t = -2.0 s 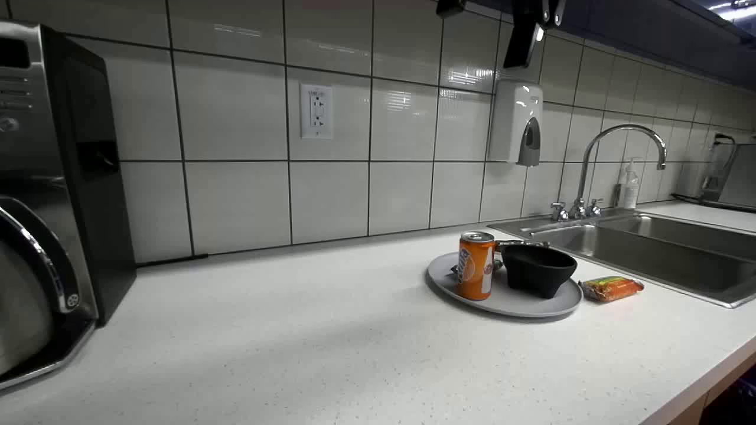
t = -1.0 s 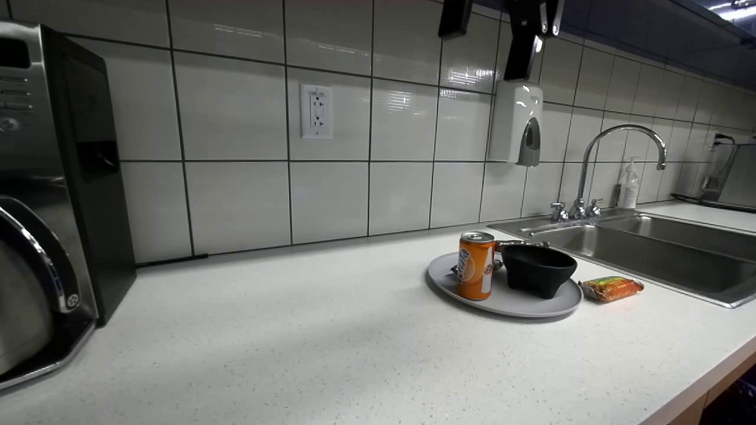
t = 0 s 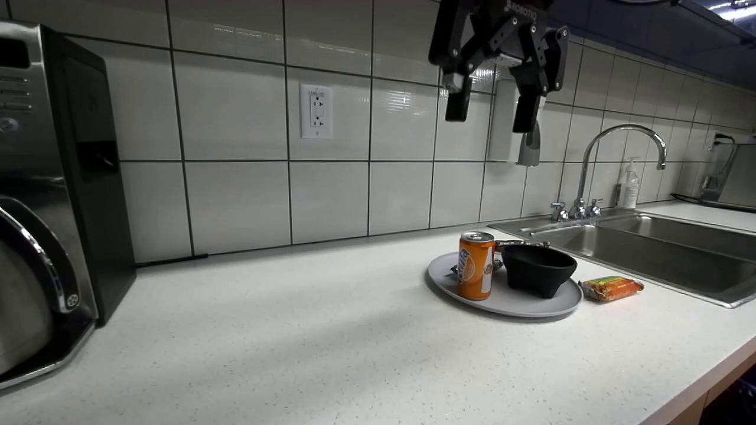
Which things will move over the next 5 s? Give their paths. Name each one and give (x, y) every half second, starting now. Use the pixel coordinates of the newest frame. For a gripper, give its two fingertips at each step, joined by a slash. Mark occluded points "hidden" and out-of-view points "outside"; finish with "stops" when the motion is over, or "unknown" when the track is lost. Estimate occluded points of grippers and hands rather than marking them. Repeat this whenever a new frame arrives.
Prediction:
orange soda can: (475, 266) (475, 266) (475, 266) (475, 266) (475, 266) (475, 266) (475, 266) (475, 266) (475, 266) (470, 265) (454, 255)
gripper: (517, 133)/(459, 123) (533, 154)/(478, 151) (526, 180)/(473, 179) (522, 208)/(473, 212) (514, 222)/(468, 228) (511, 234)/(465, 240) (505, 245)/(460, 251) (498, 252)/(455, 258) (488, 258)/(458, 262) (483, 256)/(454, 260) (468, 247)/(439, 251)

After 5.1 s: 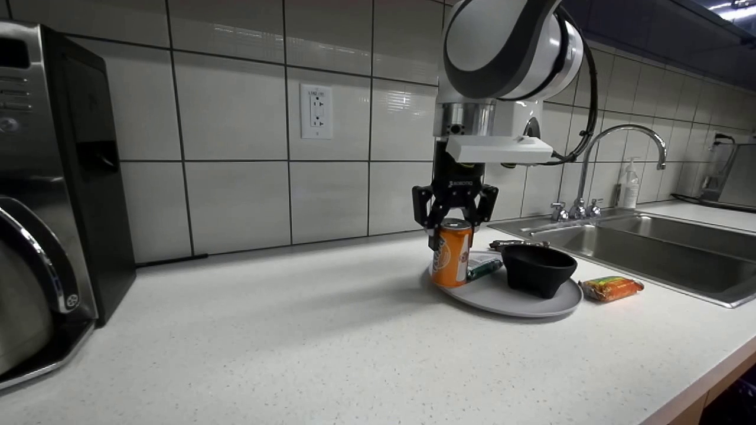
orange soda can: (451, 254) (425, 254) (394, 264) (372, 278) stops
gripper: (465, 246)/(435, 250) (438, 245)/(407, 250) (408, 254)/(376, 260) (386, 268)/(354, 274) (384, 255)/(336, 263) (391, 234)/(345, 239) (416, 213)/(372, 217) (450, 220)/(404, 224) (482, 230)/(435, 236) (509, 239)/(463, 244) (526, 240)/(480, 246)

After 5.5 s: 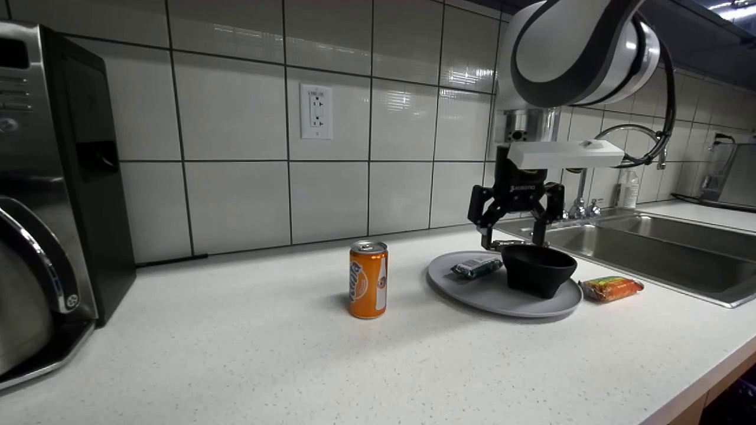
black bowl: (539, 269) (539, 269) (539, 269) (539, 269) (542, 270) (539, 267) (527, 258) (505, 243) (480, 233) (451, 230) (423, 231)
gripper: (534, 244)/(488, 249) (537, 252)/(491, 256) (537, 258)/(492, 263) (535, 264)/(495, 269) (520, 270)/(506, 271) (509, 262)/(505, 262) (499, 255)/(495, 255) (475, 239)/(471, 240) (453, 227)/(449, 227) (425, 229)/(421, 230) (397, 229)/(393, 230)

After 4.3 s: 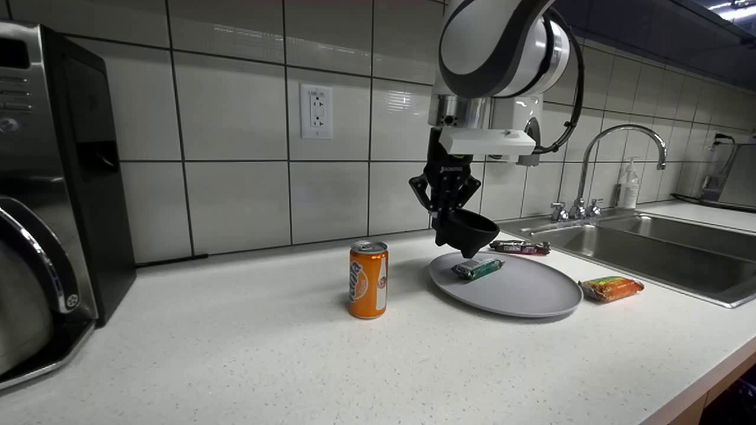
black bowl: (467, 231) (434, 229) (414, 236) (406, 246) (402, 250) stops
gripper: (440, 229)/(436, 229) (407, 227)/(403, 228) (390, 235)/(386, 236) (383, 246)/(379, 247) (381, 252)/(376, 254) (389, 245)/(364, 252) (393, 230)/(359, 239) (408, 217)/(374, 225) (429, 211)/(392, 218) (460, 219)/(417, 224) (482, 229)/(435, 230)

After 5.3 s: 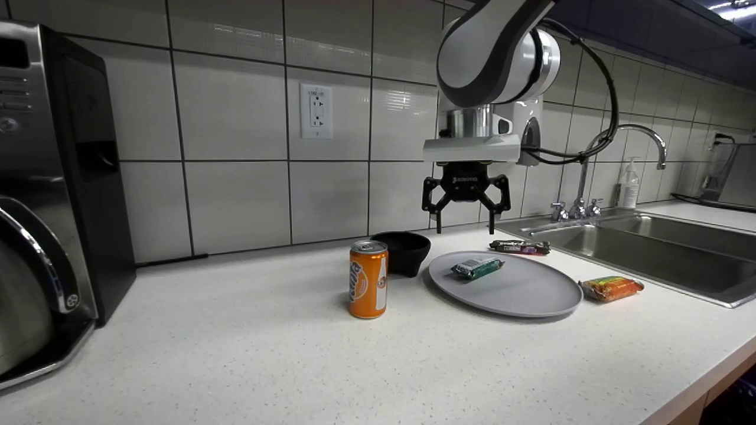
gripper: (489, 233)/(441, 233) (497, 237)/(449, 237) (498, 247)/(452, 245) (491, 255)/(447, 251) (487, 259)/(444, 252) (490, 262)/(448, 253) (492, 265)/(450, 256) (491, 269)/(453, 261) (481, 270)/(463, 266) stops

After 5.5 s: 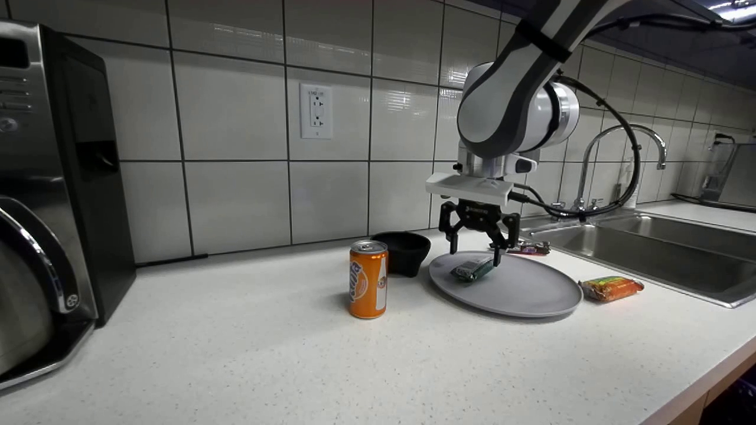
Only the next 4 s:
gripper: (495, 265)/(455, 255) (498, 247)/(455, 236) (516, 243)/(473, 232) (535, 238)/(492, 227) (554, 236)/(510, 227) (565, 236)/(520, 228) (562, 239)/(519, 229) (547, 240)/(508, 229) (533, 242)/(499, 229)

